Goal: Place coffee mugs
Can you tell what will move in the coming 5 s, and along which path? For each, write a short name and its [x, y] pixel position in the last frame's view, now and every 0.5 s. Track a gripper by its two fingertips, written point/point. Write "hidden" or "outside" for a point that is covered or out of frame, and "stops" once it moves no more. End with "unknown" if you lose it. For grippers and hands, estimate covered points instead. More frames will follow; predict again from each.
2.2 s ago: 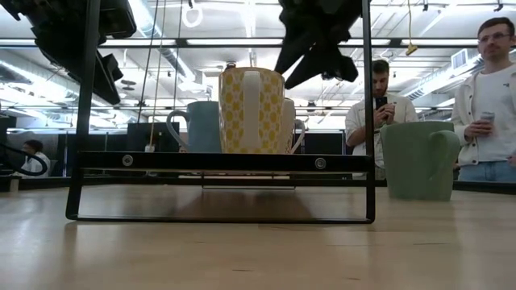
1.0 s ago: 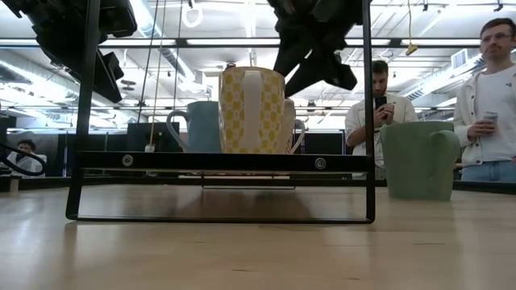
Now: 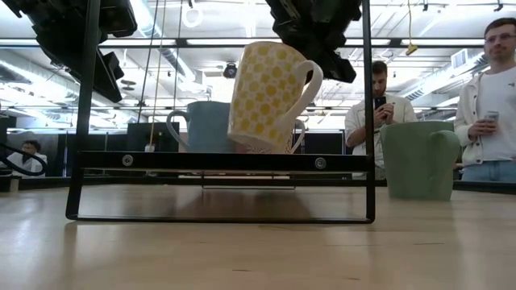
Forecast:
yellow patterned mug: [270, 96] [286, 105] [286, 108] [285, 112] stops
robot's right gripper: [284, 92]/[286, 94] [292, 96]/[294, 97] [292, 97]/[294, 99] [291, 99]/[294, 101] [290, 98]/[295, 102] [289, 97]/[296, 103] [293, 77]/[299, 85] [351, 58]/[349, 63] [393, 109]/[386, 111] [402, 135]/[394, 136] [415, 148]/[411, 148]

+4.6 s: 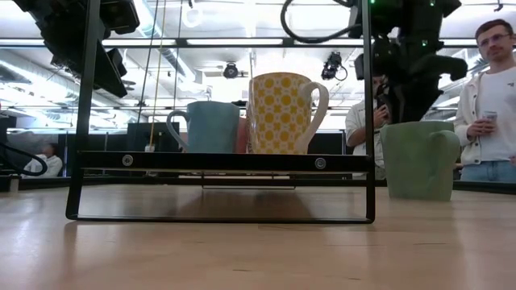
green faceted mug: [419, 160] [427, 160] [419, 147] [392, 92] [345, 71] [331, 70] [326, 69] [324, 68] stops
robot's left gripper: [125, 95]/[118, 85] [125, 94]/[118, 84] [129, 91]/[122, 80] [158, 58]/[153, 44] outside [266, 1]/outside [311, 17]/[320, 15] [308, 36]/[317, 35] [307, 42]/[316, 40] stops
robot's right gripper: [403, 137]/[396, 138] [412, 148]/[410, 148] [406, 138]/[406, 138] [393, 85]/[394, 86] [361, 70]/[363, 71] [342, 68]/[344, 70] stops

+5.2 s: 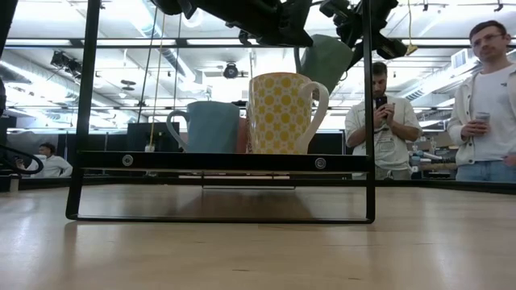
green faceted mug: [321, 67] [322, 68] [322, 67] [315, 57] [299, 40] [271, 15] [239, 1] [209, 5] [188, 42] [179, 76] [185, 90]
robot's left gripper: [308, 41]/[312, 41] [308, 42]/[312, 41] [308, 41]/[312, 41] [304, 36]/[308, 36] [286, 5]/[291, 3] outside outside outside [161, 3]/outside [154, 44]/[158, 39] [158, 61]/[162, 57]
robot's right gripper: [339, 66]/[345, 70] [337, 64]/[345, 71] [340, 59]/[348, 66] [345, 52]/[352, 59] [346, 52]/[353, 59] [346, 52]/[352, 59] [346, 52]/[352, 59] [345, 51]/[352, 59] [345, 51]/[352, 58] [343, 50]/[349, 57] [338, 48]/[345, 55]

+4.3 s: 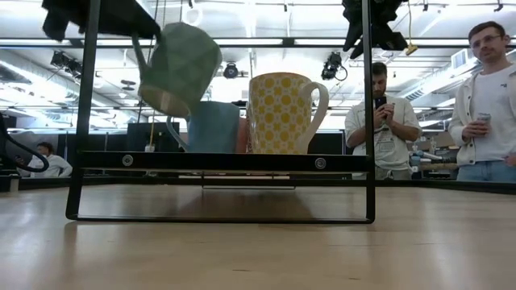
green faceted mug: [177, 70] [182, 84] [188, 98] [193, 112] [196, 115] [205, 117] [210, 118] stops
black metal rack: [226, 145] [231, 145] [237, 145] [242, 145] stops
robot's left gripper: [154, 33]/[158, 29] [156, 59]/[160, 54] [160, 71]/[164, 68] [165, 84]/[168, 82] [157, 102]/[162, 101] [179, 116]/[184, 116] [178, 118]/[185, 119] [167, 114]/[172, 114] [115, 79]/[104, 70] outside outside
robot's right gripper: [345, 51]/[351, 58] [339, 48]/[345, 55] [338, 48]/[345, 55] [338, 48]/[345, 55] [338, 48]/[345, 55] [338, 48]/[345, 55] [338, 48]/[345, 55] [338, 46]/[344, 54] [341, 30]/[344, 39] outside/[347, 5] outside

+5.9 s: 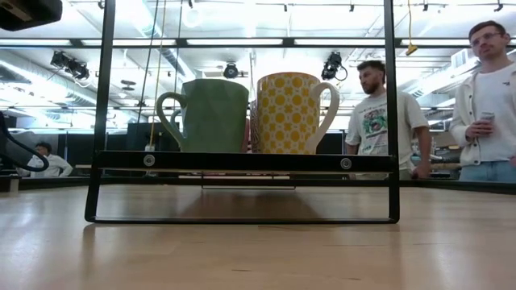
blue and white floral mug: hidden hidden hidden hidden hidden [279, 0] [276, 14] [282, 36] [291, 54] [298, 69] [305, 85]
robot's left gripper: outside outside outside outside outside outside outside [232, 25]/[235, 23] [238, 53]/[242, 52] [243, 73]/[248, 72] [252, 71]/[258, 69]

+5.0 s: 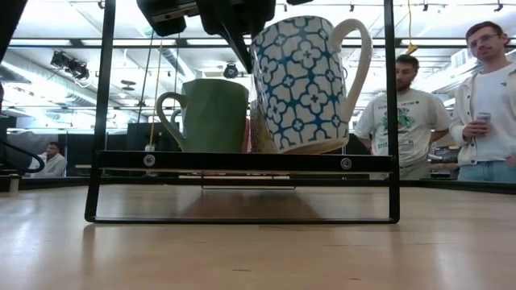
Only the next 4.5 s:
robot's left gripper: [252, 71]/[258, 69] [246, 72]/[269, 65] [242, 71]/[274, 61] [242, 45]/[272, 32] outside outside [77, 19]/outside [88, 44]/[82, 24] [90, 39]/[84, 17] [90, 39]/[84, 17]

